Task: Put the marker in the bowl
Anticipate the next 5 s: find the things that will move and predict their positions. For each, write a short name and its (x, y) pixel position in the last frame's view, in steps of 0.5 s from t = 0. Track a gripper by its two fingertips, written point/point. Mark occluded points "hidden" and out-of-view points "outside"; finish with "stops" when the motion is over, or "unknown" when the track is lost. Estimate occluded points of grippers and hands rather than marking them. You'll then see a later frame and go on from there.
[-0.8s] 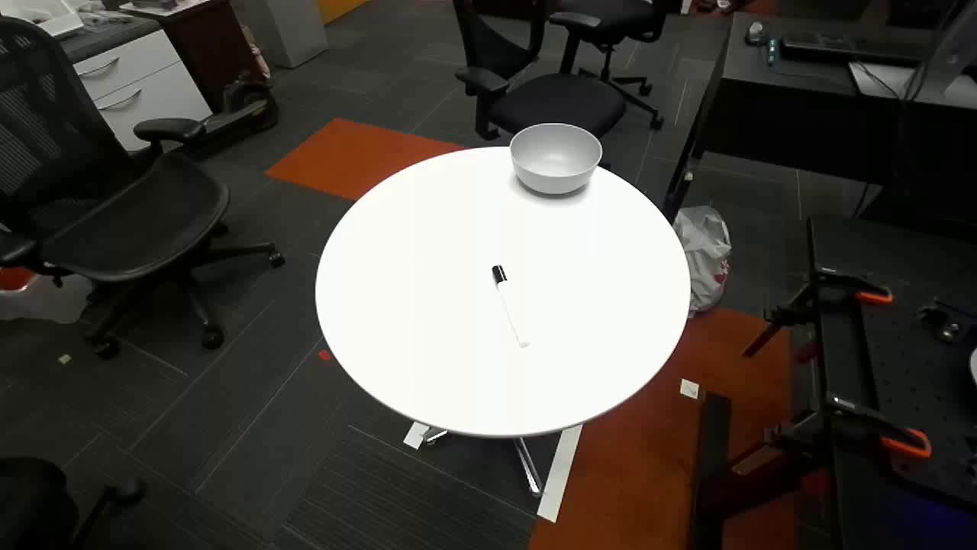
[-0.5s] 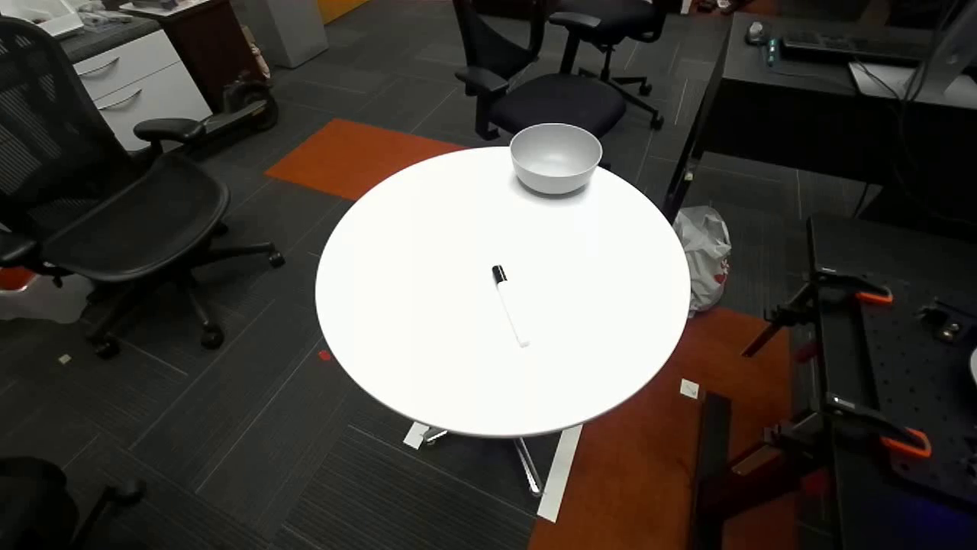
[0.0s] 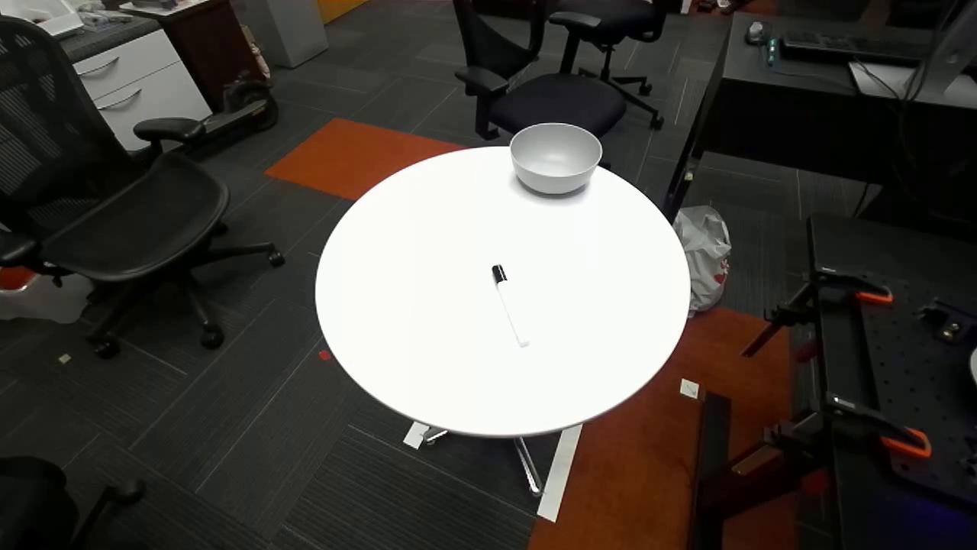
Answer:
white marker with black cap: (510, 306) (510, 306) (510, 306) (510, 306) (510, 306) (510, 306) (510, 306) (510, 306) (509, 306) (508, 277) (537, 180)
gripper: (973, 179)/outside (764, 191)/(728, 243) (624, 217)/(561, 245) (567, 232)/(505, 252) (539, 266)/(480, 286) (537, 284)/(480, 303) (540, 288)/(483, 305) (542, 298)/(487, 315) (523, 311)/(498, 319) (512, 296)/(500, 299) (540, 190)/(527, 191)

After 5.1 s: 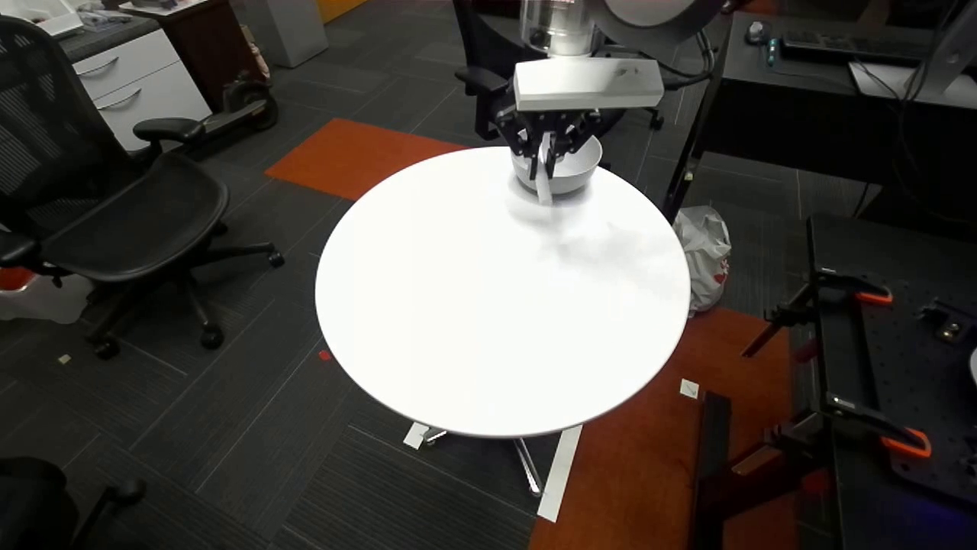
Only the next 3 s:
white marker with black cap: (542, 165) (557, 116) (559, 119) (564, 115) (564, 109) (557, 145) (554, 167)
gripper: (545, 176)/(532, 177) (562, 123)/(549, 123) (562, 125)/(549, 125) (569, 123)/(557, 122) (569, 113)/(557, 112) (569, 120)/(553, 119) (578, 123)/(535, 118)

